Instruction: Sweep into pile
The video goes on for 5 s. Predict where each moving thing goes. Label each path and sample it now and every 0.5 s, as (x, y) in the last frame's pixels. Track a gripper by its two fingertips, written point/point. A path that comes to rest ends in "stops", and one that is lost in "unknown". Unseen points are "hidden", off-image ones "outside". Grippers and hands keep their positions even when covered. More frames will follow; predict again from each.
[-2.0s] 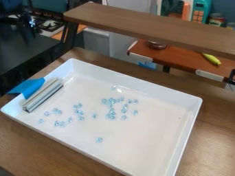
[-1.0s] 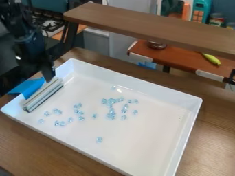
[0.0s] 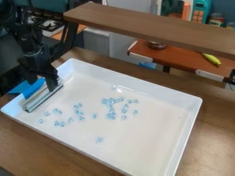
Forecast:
silver aluminium bar: (43, 95) (43, 95) (43, 95) (43, 96) (44, 97) (48, 105) (62, 111) (74, 116) (92, 127) (110, 132) (115, 119)
light blue beads: (96, 111) (96, 111) (96, 111) (96, 111) (96, 111) (97, 111) (98, 112) (101, 113) (109, 119) (116, 125) (116, 125)
black robot gripper: (32, 84)/(51, 91) (33, 88)/(53, 95) (35, 89)/(53, 97) (35, 94)/(52, 102) (34, 97)/(44, 103) (38, 104)/(49, 109) (55, 109)/(66, 114) (67, 114)/(78, 118) (85, 125)/(97, 129) (103, 130)/(115, 134) (108, 116)/(120, 120)

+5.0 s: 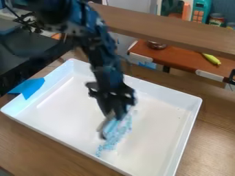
silver aluminium bar: (115, 119) (106, 110) (97, 102) (89, 93) (95, 96) (105, 103) (116, 110) (118, 108) (114, 100) (110, 92) (105, 88)
light blue beads: (116, 125) (116, 125) (116, 125) (116, 125) (119, 125) (121, 126) (124, 126) (127, 128) (129, 130) (131, 133) (132, 134)
black robot gripper: (108, 116)/(120, 120) (99, 108)/(110, 112) (90, 99)/(100, 103) (82, 91)/(90, 95) (88, 95)/(96, 99) (98, 102)/(106, 107) (108, 109)/(116, 114) (109, 107)/(117, 113) (105, 99)/(114, 105) (101, 91)/(110, 97) (97, 88)/(106, 93)

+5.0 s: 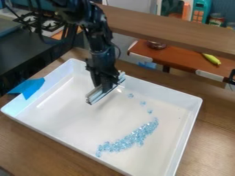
silver aluminium bar: (105, 88) (110, 99) (119, 111) (121, 105) (123, 100) (85, 99) (79, 113) (89, 123) (95, 127) (97, 129) (110, 137)
black robot gripper: (97, 88)/(106, 93) (103, 98)/(110, 103) (112, 109)/(121, 115) (113, 103)/(122, 110) (114, 98)/(123, 105) (77, 98)/(87, 103) (73, 112)/(85, 116) (82, 122)/(94, 127) (88, 127)/(100, 130) (91, 129)/(103, 133) (103, 136)/(116, 140)

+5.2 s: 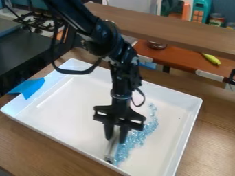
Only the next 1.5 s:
silver aluminium bar: (116, 140) (127, 135) (103, 113) (80, 91)
light blue beads: (137, 136) (148, 136) stops
black robot gripper: (109, 140)/(122, 143) (120, 135)/(133, 138) (96, 113)/(108, 116) (72, 90)/(84, 93)

